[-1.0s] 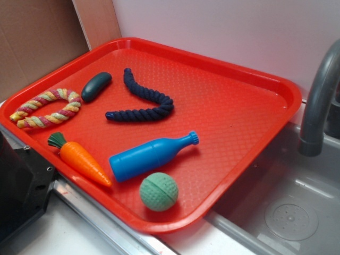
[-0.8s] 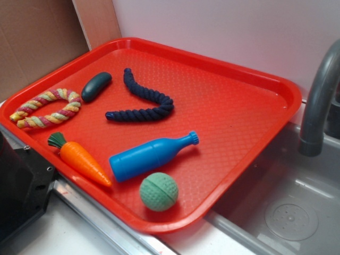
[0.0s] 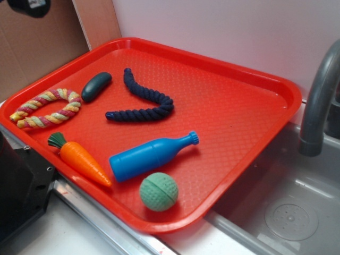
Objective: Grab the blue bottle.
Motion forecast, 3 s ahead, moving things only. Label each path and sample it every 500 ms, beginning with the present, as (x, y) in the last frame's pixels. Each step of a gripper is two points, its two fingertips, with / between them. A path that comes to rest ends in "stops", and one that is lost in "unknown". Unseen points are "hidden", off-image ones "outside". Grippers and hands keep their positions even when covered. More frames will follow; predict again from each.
blue plastic bottle: (150, 157) (150, 157) (150, 157) (150, 157) (150, 157) (145, 149) (136, 141)
robot's right gripper: outside/(30, 12) (38, 29)/(60, 53) (90, 68)/(103, 98) (125, 102)/(140, 128) (147, 132)/(162, 162) (155, 148)/(167, 173) (120, 103)/(130, 122)

